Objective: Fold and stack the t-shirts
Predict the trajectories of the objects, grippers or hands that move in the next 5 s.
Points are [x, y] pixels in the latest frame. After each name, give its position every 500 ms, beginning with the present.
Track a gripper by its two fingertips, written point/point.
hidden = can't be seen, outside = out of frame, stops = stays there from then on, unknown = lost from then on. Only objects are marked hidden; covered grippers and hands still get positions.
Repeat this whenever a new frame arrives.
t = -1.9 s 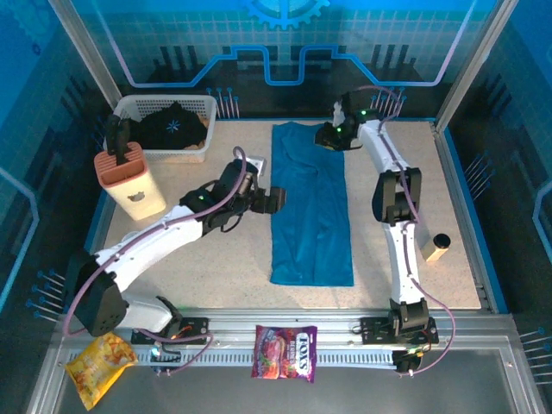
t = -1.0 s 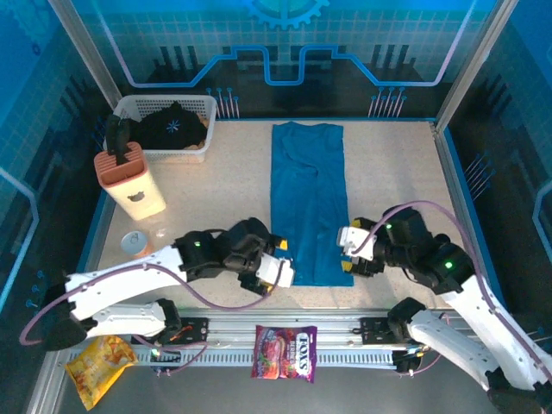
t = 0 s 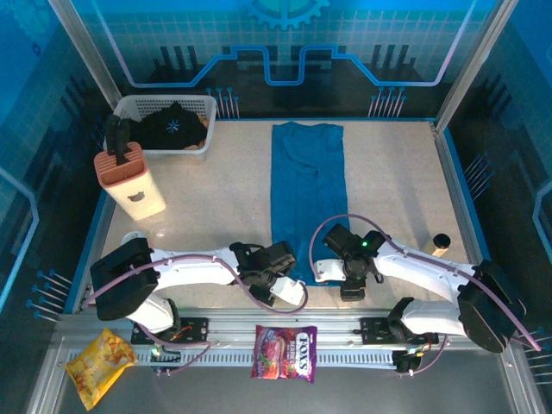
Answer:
blue t-shirt: [310, 205] [310, 205] [309, 210] [309, 200] [309, 188] [309, 182] [310, 179] stops
robot's left gripper: [284, 275]/[273, 296] [281, 273]/[272, 293] [277, 284]/[277, 284] [276, 276]/[276, 276] [285, 221]/[285, 222] [284, 184]/[285, 184] [282, 174]/[283, 178] [281, 158]/[287, 177] [268, 155]/[276, 179] [278, 214]/[272, 236] [283, 215]/[276, 235]
robot's right gripper: [347, 293]/[345, 265] [347, 293]/[345, 272] [346, 287]/[345, 280] [344, 279]/[344, 278] [336, 230]/[336, 229] [339, 186]/[339, 185] [337, 181]/[337, 181] [334, 181]/[347, 169] [340, 169]/[354, 152] [341, 227]/[341, 206] [341, 237]/[340, 217]

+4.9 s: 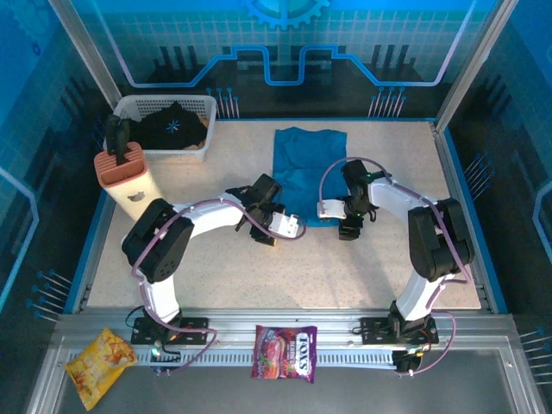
blue t-shirt: [310, 178] [309, 178] [309, 179] [312, 187] [315, 185] [317, 175] [317, 169] [319, 167] [319, 166] stops
robot's left gripper: [281, 218]/[274, 239] [284, 205]/[278, 226] [280, 220]/[278, 225] [274, 223]/[274, 224] [277, 213]/[276, 213] [295, 156]/[295, 157] [291, 147]/[291, 147] [291, 135]/[294, 151] [251, 98]/[275, 116] [265, 155]/[288, 160] [277, 175]/[291, 177]
robot's right gripper: [341, 235]/[340, 215] [339, 233]/[338, 214] [336, 222]/[336, 216] [334, 228]/[334, 227] [337, 220]/[337, 219] [348, 170]/[348, 170] [344, 155]/[345, 154] [342, 158]/[358, 143] [367, 137]/[388, 139] [346, 178]/[363, 184] [345, 180]/[347, 181]

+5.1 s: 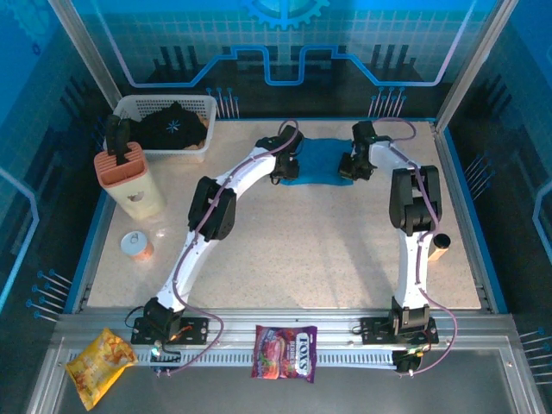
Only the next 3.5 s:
blue t-shirt: [318, 161] [313, 153] [307, 145] stops
robot's left gripper: [282, 175]/[288, 175] [270, 158]/[273, 158] [259, 153]/[271, 154] [247, 133]/[268, 137] [208, 113]/[242, 116] [177, 192]/[209, 193] stops
robot's right gripper: [344, 177]/[345, 177] [332, 160]/[333, 160] [329, 157]/[332, 158] [326, 147]/[351, 155] [351, 148]/[381, 154] [362, 204]/[393, 204] [359, 204]/[388, 201] [356, 191]/[385, 187]

